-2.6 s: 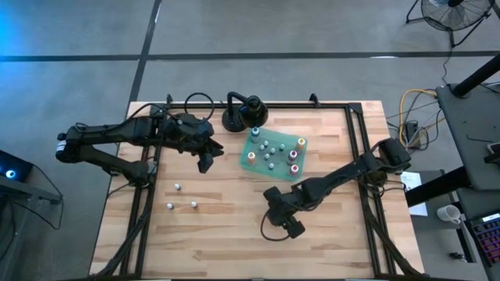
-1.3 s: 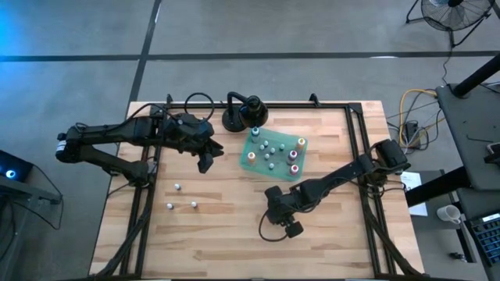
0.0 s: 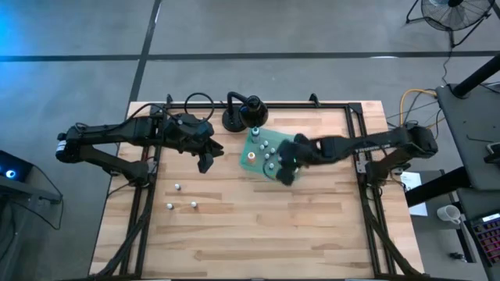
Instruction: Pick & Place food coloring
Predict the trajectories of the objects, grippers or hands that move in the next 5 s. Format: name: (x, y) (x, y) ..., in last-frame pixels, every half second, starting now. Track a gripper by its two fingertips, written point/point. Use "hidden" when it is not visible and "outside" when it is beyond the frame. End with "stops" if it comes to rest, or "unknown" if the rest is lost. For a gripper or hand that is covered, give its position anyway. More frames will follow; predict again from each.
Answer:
robot's right gripper: (278, 163)/(280, 161) (276, 159)/(277, 156) (276, 157)/(277, 155) (272, 150)/(273, 148) (274, 137)/(276, 135) (272, 140)/(273, 138) stops

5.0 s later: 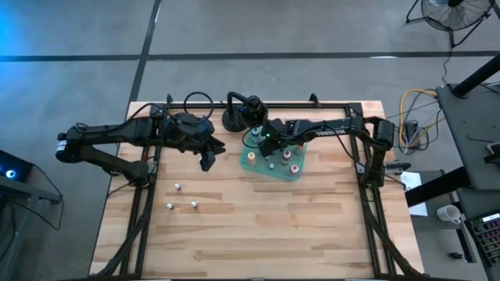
robot's left gripper: (224, 145)/(226, 148) (224, 145)/(226, 148) (224, 145)/(226, 148) (224, 145)/(226, 149) (224, 146)/(226, 149) (206, 149)/(209, 153) (203, 157)/(206, 159) (201, 158)/(204, 159) stops
robot's right gripper: (272, 143)/(276, 141) (272, 143)/(275, 141) (260, 143)/(264, 139) (266, 153)/(267, 148) (283, 152)/(285, 148) (286, 164)/(288, 160) (303, 164)/(305, 161) (306, 160)/(308, 156) stops

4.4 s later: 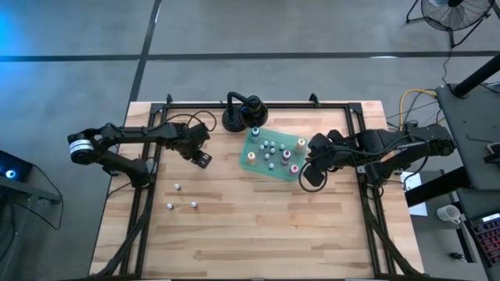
robot's left gripper: (196, 157)/(199, 159) (198, 158)/(201, 160) (201, 158)/(203, 160) (197, 158)/(203, 162) (199, 158)/(204, 162) (198, 161)/(202, 163) (199, 160)/(203, 163) (204, 162)/(206, 163) (217, 150)/(218, 151) (242, 134)/(243, 135) (256, 146)/(257, 148)

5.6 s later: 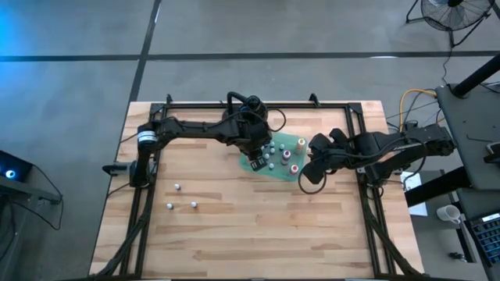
robot's left gripper: (257, 152)/(258, 153) (261, 153)/(262, 154) (267, 156)/(268, 157) (261, 161)/(261, 162) (259, 165)/(259, 166) (256, 168)/(256, 170) (262, 168)/(262, 170) stops

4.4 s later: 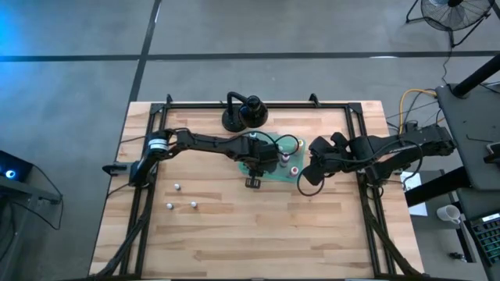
robot's left gripper: (262, 168)/(261, 171) (262, 168)/(261, 171) (262, 167)/(262, 172) (263, 166)/(263, 171) (259, 149)/(260, 154) (218, 168)/(219, 174) (196, 196)/(197, 201) (196, 200)/(196, 206) (193, 201)/(193, 206) (192, 198)/(193, 203) (190, 202)/(190, 207)
robot's right gripper: (311, 158)/(313, 155) (311, 158)/(313, 155) (311, 158)/(313, 155) (311, 157)/(313, 155) (311, 157)/(313, 155) (311, 160)/(312, 158) (311, 159)/(312, 156) (307, 150)/(308, 147) (296, 139)/(298, 136) stops

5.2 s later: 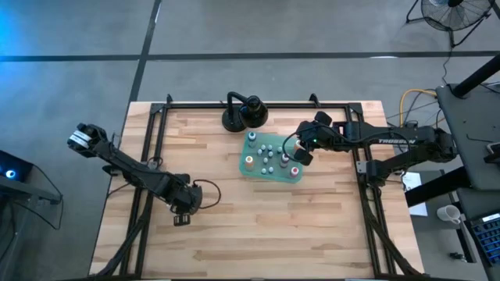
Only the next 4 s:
robot's left gripper: (190, 203)/(190, 208) (193, 203)/(193, 208) (194, 204)/(194, 209) (195, 205)/(195, 209) (195, 205)/(195, 207) (196, 203)/(196, 204) (205, 177)/(206, 178) (241, 138)/(242, 139) (253, 144)/(254, 145)

